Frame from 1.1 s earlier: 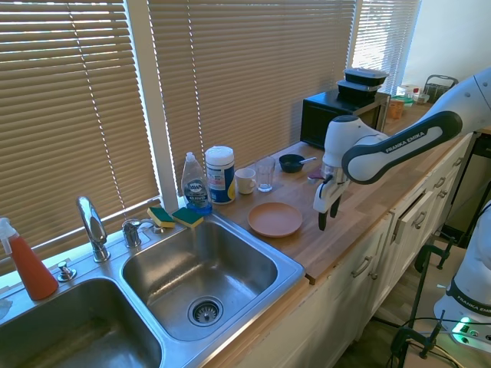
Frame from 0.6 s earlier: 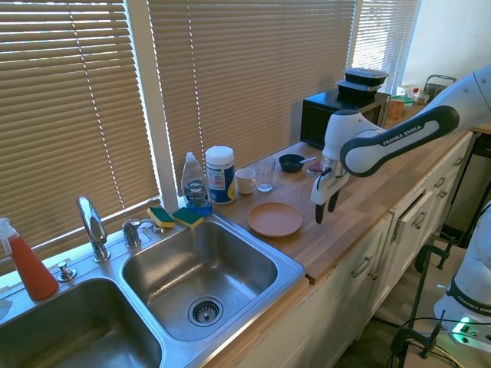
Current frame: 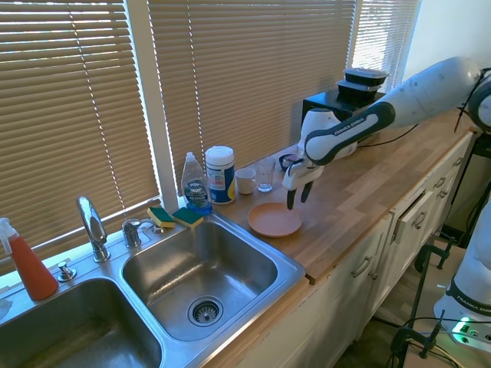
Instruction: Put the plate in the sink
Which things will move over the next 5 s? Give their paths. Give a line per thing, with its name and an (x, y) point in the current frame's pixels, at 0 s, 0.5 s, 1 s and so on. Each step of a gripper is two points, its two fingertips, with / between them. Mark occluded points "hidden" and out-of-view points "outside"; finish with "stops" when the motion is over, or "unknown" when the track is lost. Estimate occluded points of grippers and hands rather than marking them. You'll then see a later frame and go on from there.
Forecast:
orange plate: (275, 219) (275, 219) (273, 220) (272, 222) (270, 223) (269, 224) (270, 223) (258, 214) (246, 219) (214, 252) (209, 270)
gripper: (303, 204)/(291, 211) (291, 209)/(281, 216) (289, 212)/(279, 218) (285, 214)/(278, 219) (282, 217)/(278, 219) (280, 217)/(280, 217) (281, 216)/(281, 216) (272, 206)/(272, 206) (263, 207)/(263, 207) (230, 232)/(230, 232) (213, 266)/(213, 266)

